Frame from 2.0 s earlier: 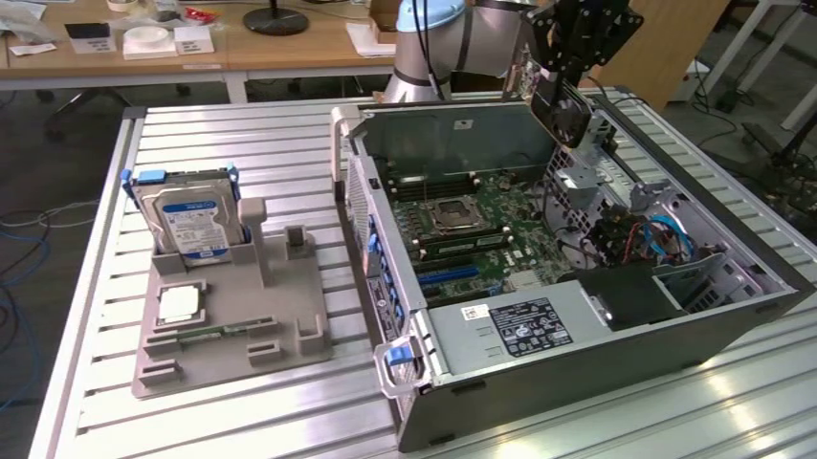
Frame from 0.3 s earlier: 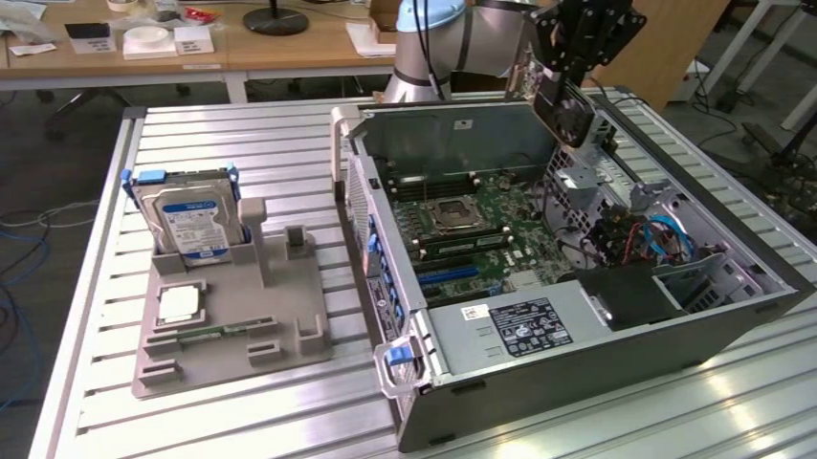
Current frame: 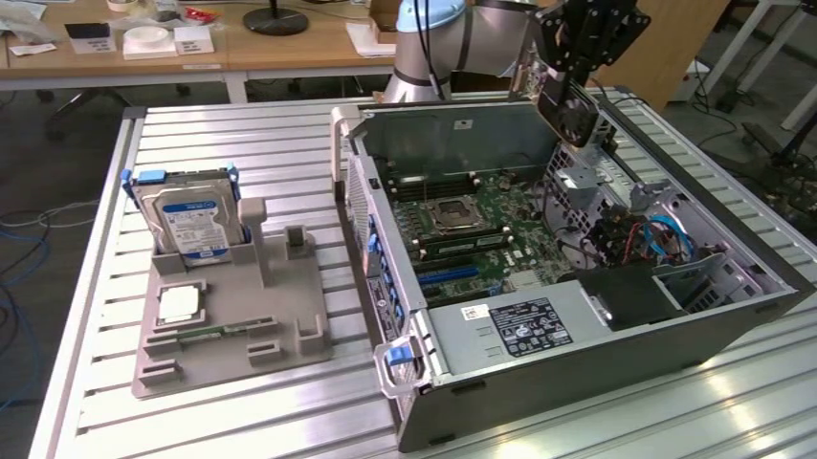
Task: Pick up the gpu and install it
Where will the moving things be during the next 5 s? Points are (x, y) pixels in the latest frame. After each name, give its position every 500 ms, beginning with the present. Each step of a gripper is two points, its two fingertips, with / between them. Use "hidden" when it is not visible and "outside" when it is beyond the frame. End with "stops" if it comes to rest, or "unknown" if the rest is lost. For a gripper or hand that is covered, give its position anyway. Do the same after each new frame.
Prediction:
graphics card: (557, 98) (562, 99) (566, 100) (569, 102) (571, 104) (574, 106) stops
gripper: (568, 97)/(556, 98) (576, 97)/(563, 98) (576, 97)/(564, 98) (580, 100)/(568, 101) (583, 104)/(570, 105) (586, 105)/(573, 106) stops

